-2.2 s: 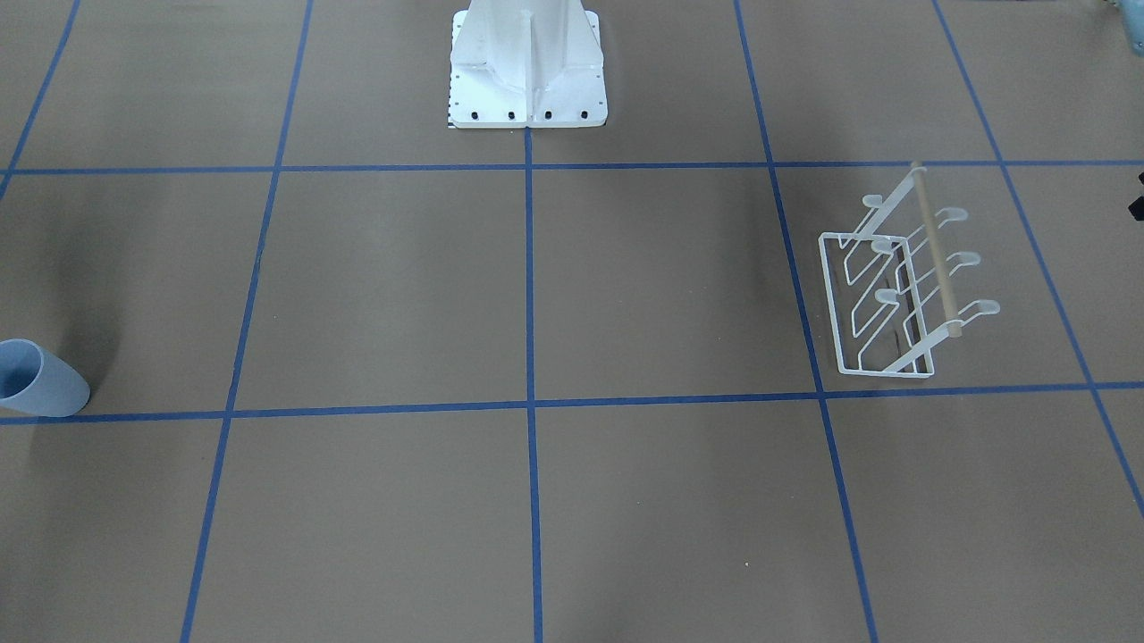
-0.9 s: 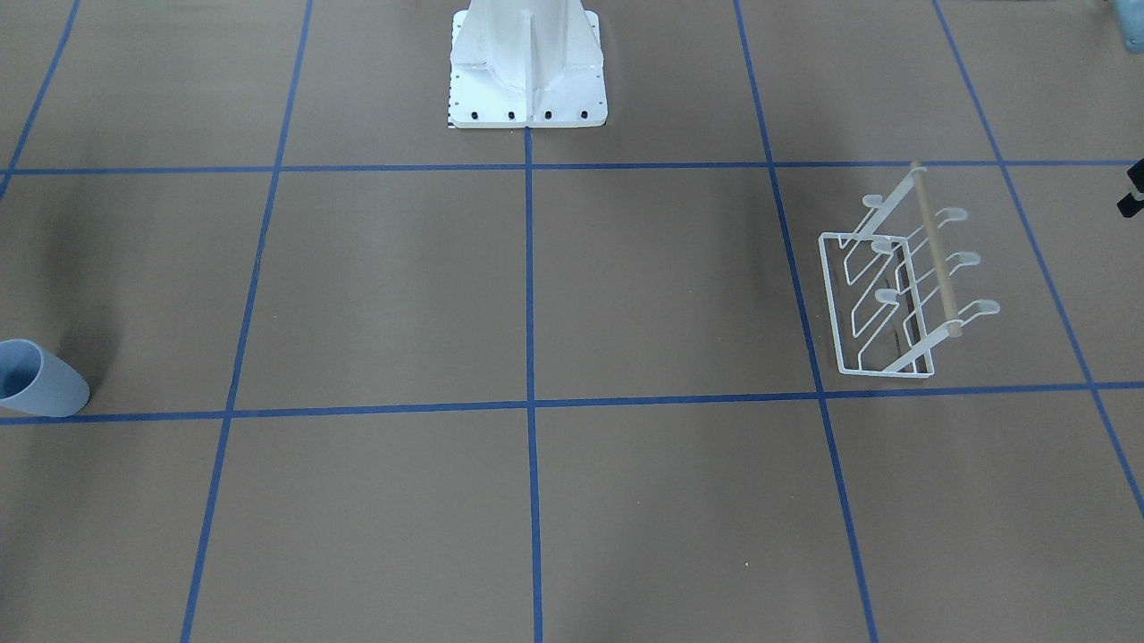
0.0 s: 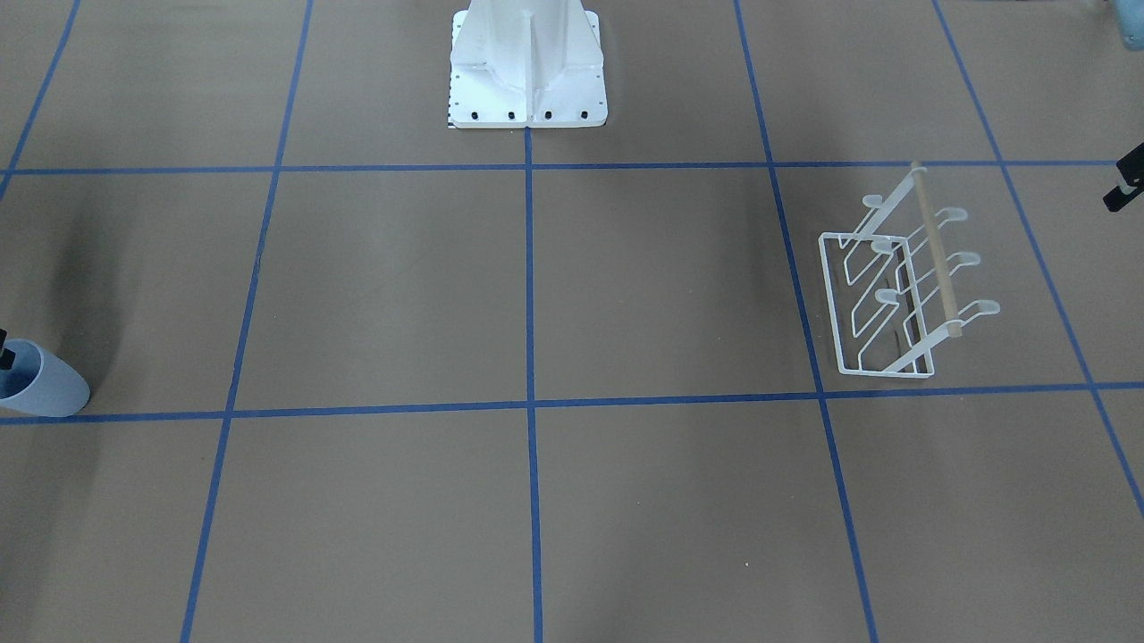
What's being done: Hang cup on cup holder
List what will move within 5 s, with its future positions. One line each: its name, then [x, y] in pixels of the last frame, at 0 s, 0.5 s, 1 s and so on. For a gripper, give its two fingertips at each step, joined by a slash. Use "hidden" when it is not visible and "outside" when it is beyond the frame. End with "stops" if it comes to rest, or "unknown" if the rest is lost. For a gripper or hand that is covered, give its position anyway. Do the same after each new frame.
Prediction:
light blue cup: [41, 379] [41, 379] [45, 377] [43, 365] [112, 339] [195, 310] [277, 282] [379, 227] [482, 171] [513, 115] [527, 77]
robot's left gripper: outside/[1113, 208] outside/[1115, 209] outside/[1116, 210] outside/[1115, 211] outside/[1075, 233] [1048, 258]/[982, 247] [995, 259]/[933, 248] [905, 251]/[851, 240] [782, 241]/[747, 215] [666, 187]/[650, 150] [630, 135]/[625, 93]
robot's right gripper: [47, 343]/outside [72, 354]/[8, 359] [57, 361]/[40, 362] [31, 354]/[28, 355] [104, 324]/[102, 324] [177, 280]/[175, 281] [302, 269]/[301, 269] [421, 232]/[420, 232] [469, 174]/[468, 175] [509, 120]/[509, 120] [511, 83]/[511, 84]

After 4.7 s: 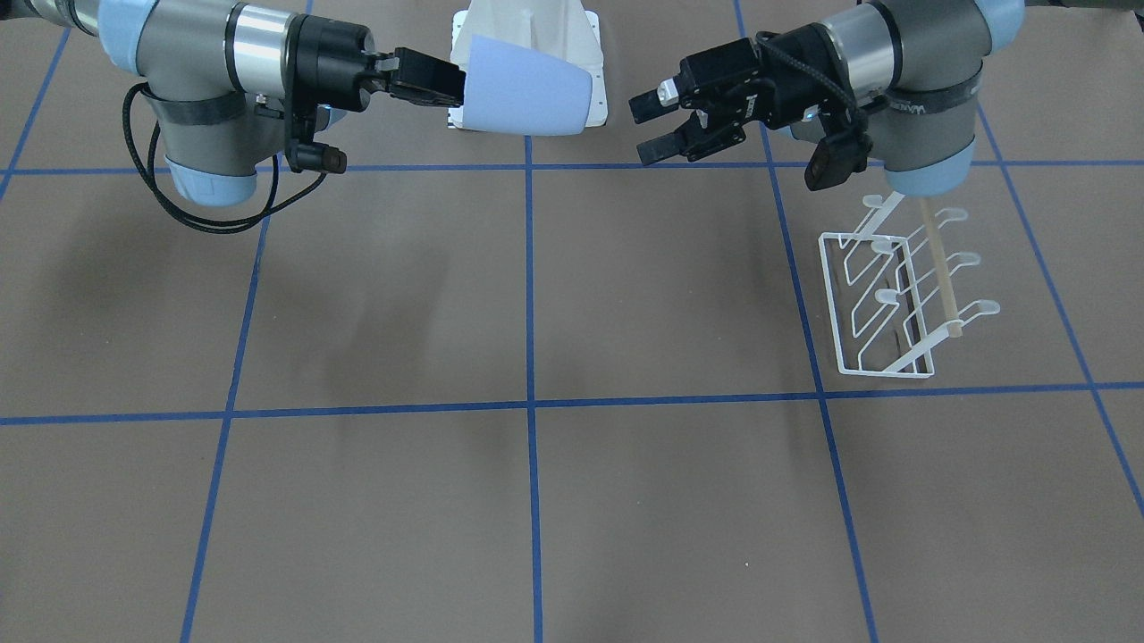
light blue cup: [526, 88] [529, 67] [533, 47] [536, 44] [539, 42] [540, 40] [607, 85] [688, 140] [769, 195] [843, 225] [917, 253]
robot's left gripper: [640, 156]/[630, 116] [614, 119]/[615, 75] [593, 98]/[595, 53] [578, 85]/[579, 40] [571, 73]/[571, 29] [568, 67]/[569, 26] [565, 66]/[566, 32] [595, 85]/[599, 49] [769, 194]/[768, 157] [959, 272]/[939, 243] [1063, 295]/[1032, 277]
robot's right gripper: [512, 99]/[512, 100] [513, 71]/[514, 72] [524, 58]/[524, 59] [528, 56]/[528, 57] [529, 57]/[530, 58] [531, 52]/[531, 53] [518, 44]/[525, 57] [429, 68]/[448, 98] [313, 170]/[318, 215] [143, 282]/[114, 325] outside

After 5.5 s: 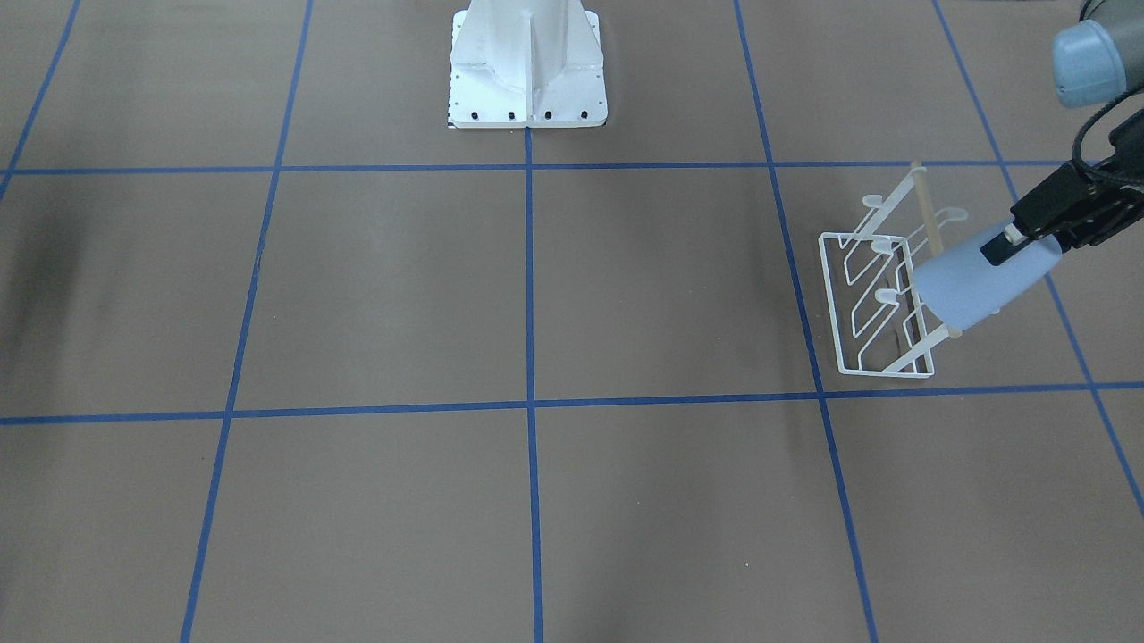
light blue cup: [985, 279] [999, 296] [977, 285] [948, 270] [927, 269] [914, 281] [901, 283] [893, 289] [886, 297] [871, 308] [858, 316]
robot's left gripper: [1021, 267]/[984, 261] [1031, 281]/[980, 268] [1070, 280]/[1005, 271] [1000, 256]/[937, 250] [966, 255]/[904, 251] [954, 269]/[893, 265] [939, 269]/[880, 265] [929, 287]/[872, 283] [920, 293]/[865, 288] [927, 290]/[855, 283] [980, 278]/[903, 268]

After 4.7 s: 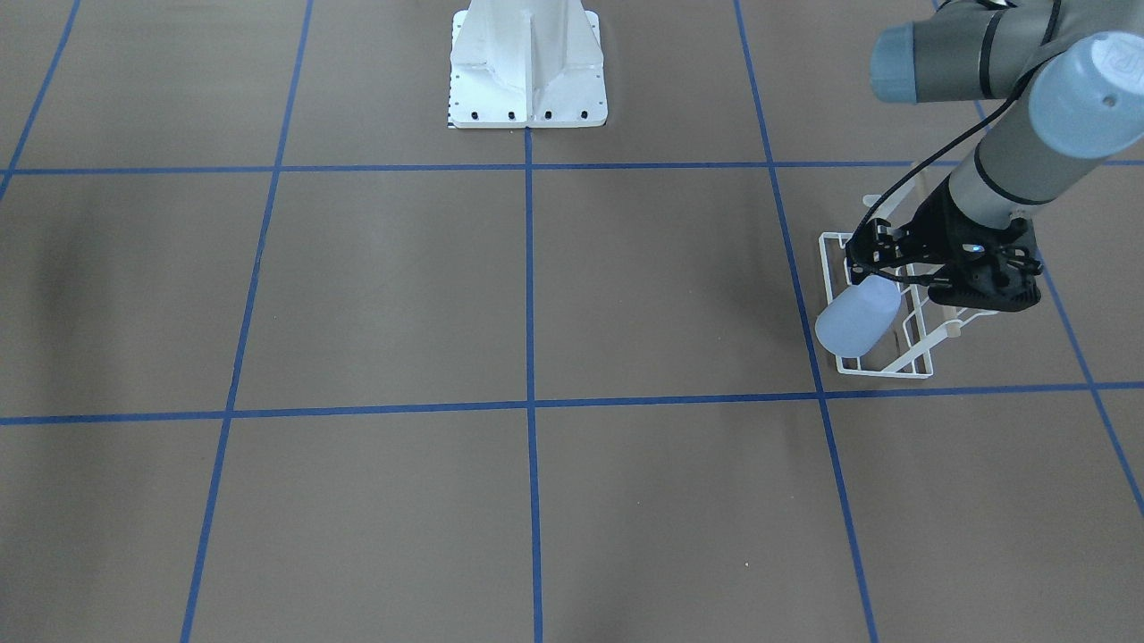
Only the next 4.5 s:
robot's left gripper: [929, 284]/[856, 276] [1076, 279]/[994, 267] outside/[1073, 264] outside/[1084, 285] outside/[1102, 286] outside/[1105, 278] outside/[1101, 275] outside/[1100, 274] outside/[1103, 270] outside/[1109, 271]

